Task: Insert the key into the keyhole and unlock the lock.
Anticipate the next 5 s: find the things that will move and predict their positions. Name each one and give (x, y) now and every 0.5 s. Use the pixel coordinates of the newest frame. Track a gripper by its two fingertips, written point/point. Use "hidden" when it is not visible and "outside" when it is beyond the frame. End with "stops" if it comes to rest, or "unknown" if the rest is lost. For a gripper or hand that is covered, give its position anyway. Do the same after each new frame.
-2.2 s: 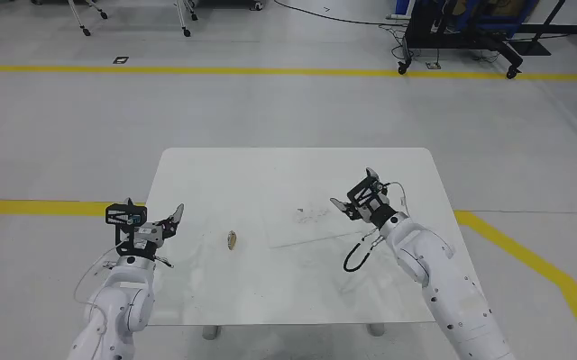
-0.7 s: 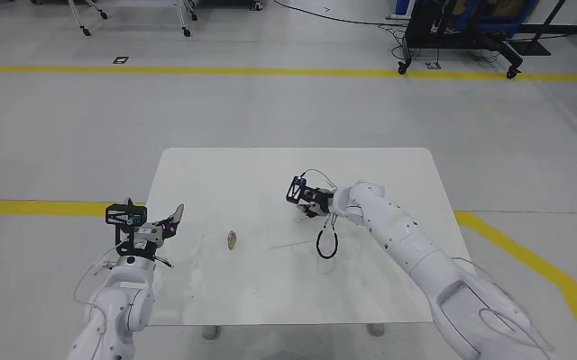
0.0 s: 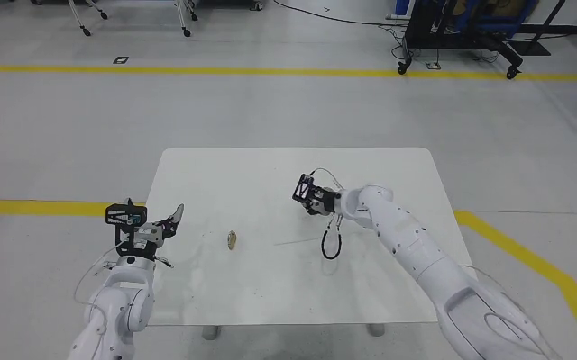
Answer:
small silver key: hidden hidden (304, 195) (297, 193) (283, 192) (267, 201) (264, 203) stops
robot's left gripper: (129, 201)/(187, 207) (129, 201)/(187, 207) (143, 197)/(198, 204) (191, 195)/(228, 210) (245, 209)/(240, 219) (259, 203)/(254, 207) (263, 204)/(262, 207) (262, 204)/(262, 205) (261, 202)/(261, 203) (261, 203)/(261, 203) (252, 197)/(252, 197)
robot's right gripper: (298, 199)/(298, 199) (313, 189)/(314, 188) (309, 190)/(309, 190) (305, 187)/(305, 187) (288, 178)/(288, 178) (269, 191)/(269, 191) (260, 196)/(260, 196) (263, 193)/(263, 193) (263, 195)/(263, 195) (267, 202)/(269, 193) (273, 204)/(275, 190)

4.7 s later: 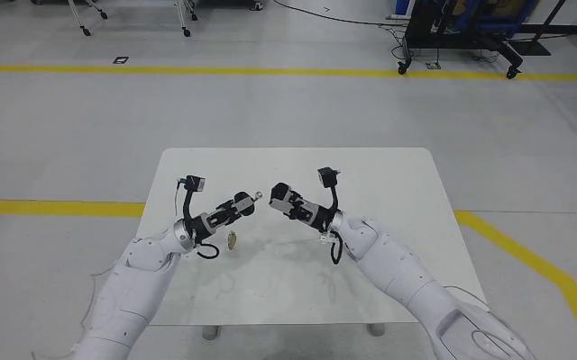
small silver key: (257, 196) (267, 209) (275, 224) (277, 237) (277, 238) (276, 238) (300, 208) (315, 197) stops
robot's left gripper: (254, 199)/(254, 199) (256, 200)/(256, 201) (273, 233)/(273, 233) (276, 238)/(276, 238) (276, 237)/(276, 238) (275, 236)/(275, 236) (252, 208)/(251, 214) (233, 196)/(236, 206) (207, 216)/(241, 241) (226, 226)/(238, 235) (233, 234)/(233, 234)
robot's right gripper: (272, 203)/(274, 190) (273, 205)/(275, 191) (291, 234)/(294, 220) (283, 238)/(285, 233) (277, 238)/(278, 237) (275, 239)/(275, 239) (302, 207)/(302, 207) (318, 197)/(318, 197) stops

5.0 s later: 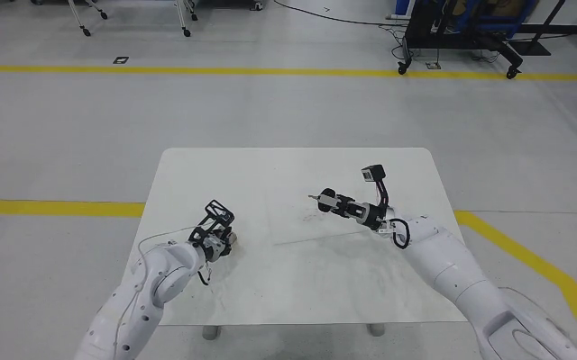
small silver key: (315, 197) (311, 196) (307, 194) (303, 193) (302, 192) (297, 188) (297, 184) (306, 185) (316, 185) (312, 190) (304, 196)
brass padlock: (232, 239) (238, 227) (245, 214) (252, 202) (256, 202) (272, 188) (275, 197) (280, 197) (285, 197) stops
robot's left gripper: (233, 234)/(233, 234) (231, 232)/(231, 232) (236, 221)/(237, 221) (254, 194)/(254, 194) (262, 194)/(262, 194) (278, 184)/(279, 184) (282, 194)/(282, 193) (291, 203)/(291, 202) (295, 197)/(295, 196) stops
robot's right gripper: (318, 197)/(318, 197) (318, 197)/(318, 197) (318, 197)/(318, 197) (307, 193)/(307, 193) (305, 192)/(305, 192) (300, 188)/(300, 188) (300, 184)/(300, 184) (316, 189)/(316, 189) (318, 186)/(318, 185) (322, 193)/(322, 193) (315, 194)/(315, 194)

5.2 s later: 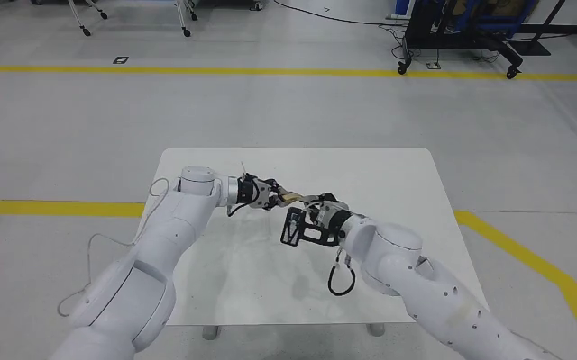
robot's left gripper: (294, 195)/(294, 194) (294, 198)/(294, 198) (294, 200)/(294, 200) (293, 201)/(294, 200) (294, 203)/(294, 202) (294, 202)/(294, 201) (294, 202)/(294, 202) (296, 204)/(296, 204) stops
robot's right gripper: (305, 200)/(305, 199) (295, 205)/(295, 204) (294, 207)/(294, 206) (296, 209)/(296, 208) (293, 209)/(293, 208) (293, 210)/(293, 209) (288, 210)/(288, 209) (283, 209)/(283, 208) (285, 216)/(285, 216) stops

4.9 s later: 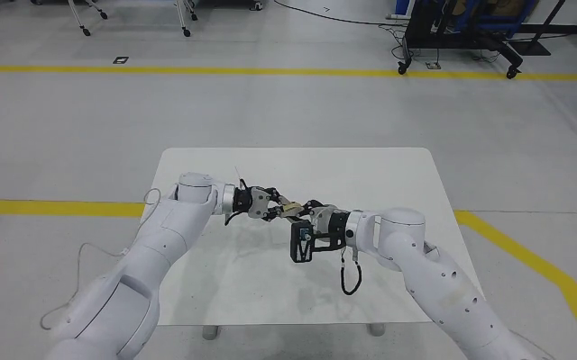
small silver key: hidden hidden hidden hidden hidden hidden (292, 210) (290, 202) (290, 197) stops
brass padlock: (288, 207) (288, 207) (288, 208) (288, 208) (287, 208) (287, 208) (287, 205) (285, 197) stops
robot's left gripper: (298, 206)/(298, 206) (297, 207)/(297, 206) (297, 207)/(297, 206) (298, 208)/(298, 207) (297, 208)/(297, 208) (297, 209)/(297, 208) (295, 205)/(295, 205) (291, 191)/(291, 191) (290, 187)/(290, 186) (292, 192)/(292, 192) (292, 194)/(292, 193)
robot's right gripper: (286, 214)/(286, 214) (287, 214)/(287, 213) (285, 212)/(285, 212) (287, 212)/(287, 211) (290, 211)/(291, 210) (287, 210)/(287, 210) (288, 235)/(294, 182) (291, 246)/(300, 182) (284, 234)/(284, 220) (291, 213)/(291, 212) (290, 206)/(290, 205)

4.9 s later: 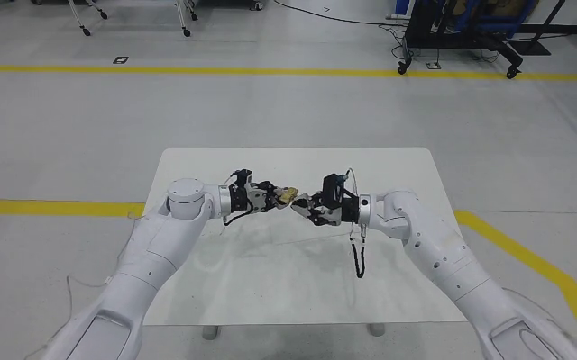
small silver key: (292, 202) (297, 184) (296, 182) (295, 188) (291, 196) (290, 198) (295, 210) (297, 214) (297, 216) (298, 214) (299, 206)
brass padlock: (286, 195) (285, 184) (284, 181) (283, 187) (279, 193) (278, 196) (283, 206) stops
robot's left gripper: (292, 194)/(292, 193) (285, 182)/(285, 182) (284, 179)/(284, 179) (283, 184)/(283, 184) (279, 190)/(279, 190) (277, 192)/(277, 192) (284, 202)/(284, 202) (286, 204)/(286, 203) (287, 206)/(287, 206) (288, 207)/(288, 207) (287, 202)/(287, 202)
robot's right gripper: (290, 207)/(290, 206) (292, 215)/(292, 209) (297, 241)/(301, 186) (316, 215)/(336, 165) (312, 207)/(313, 202) (297, 210)/(297, 210) (298, 228)/(298, 228) (306, 228)/(306, 228) (298, 227)/(298, 226) (295, 224)/(295, 224) (301, 215)/(299, 206)

